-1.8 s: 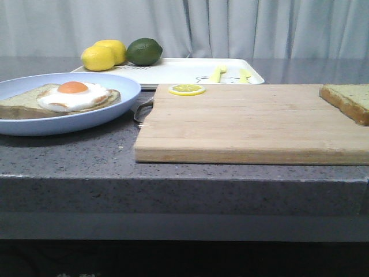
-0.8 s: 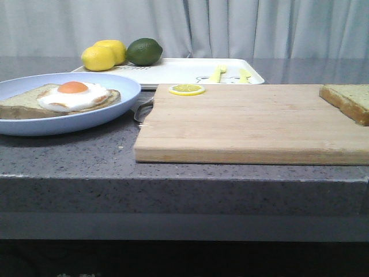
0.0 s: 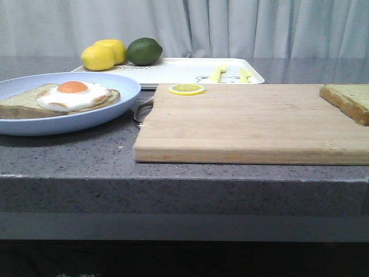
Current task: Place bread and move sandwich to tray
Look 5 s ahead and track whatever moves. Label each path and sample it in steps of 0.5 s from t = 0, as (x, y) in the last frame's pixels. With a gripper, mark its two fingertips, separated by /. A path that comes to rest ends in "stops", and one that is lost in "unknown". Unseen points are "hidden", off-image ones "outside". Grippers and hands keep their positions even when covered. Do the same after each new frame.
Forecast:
bread slice: (354, 102) (354, 102) (354, 102) (354, 102) (354, 102) (354, 102) (353, 102) (352, 97) (280, 68) (66, 13) (45, 66)

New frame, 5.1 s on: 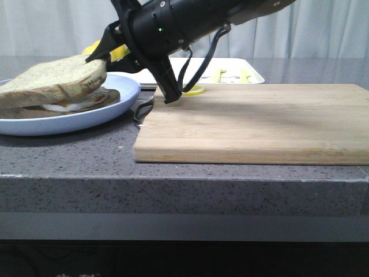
bread slice: (51, 82) (51, 83) (51, 83) (52, 83) (52, 83) (52, 83) (52, 83) (52, 83) (52, 82) (46, 81) (46, 72)
light blue plate: (60, 105) (60, 105) (60, 105) (60, 105) (60, 105) (60, 105) (60, 105) (60, 105) (60, 105) (54, 103) (52, 96)
fried egg: (74, 99) (74, 99) (74, 99) (74, 99) (74, 99) (74, 99) (74, 99) (74, 99) (74, 99) (67, 98) (59, 97)
right gripper: (86, 61)/(99, 70) (83, 63)/(100, 77) (104, 45)/(127, 68) (197, 16)/(212, 34) outside outside outside outside outside outside outside

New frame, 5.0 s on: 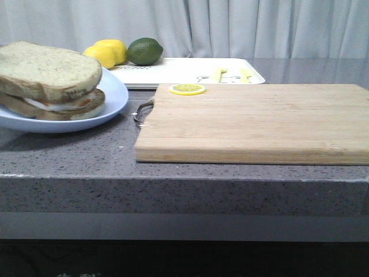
bread slice: (46, 72) (95, 11) (146, 21) (156, 47) (157, 52) stops
light blue plate: (52, 96) (100, 21) (151, 35) (162, 63) (162, 68) stops
fried egg: (59, 97) (115, 19) (162, 33) (174, 58) (175, 62) stops
bread slice: (50, 102) (98, 21) (151, 37) (162, 62) (163, 66) stops
left gripper: outside outside (118, 29)/(110, 38) (121, 46)/(111, 55) (110, 23)/(100, 30) (106, 13)/(98, 17) (78, 43)/(67, 46) outside outside outside outside

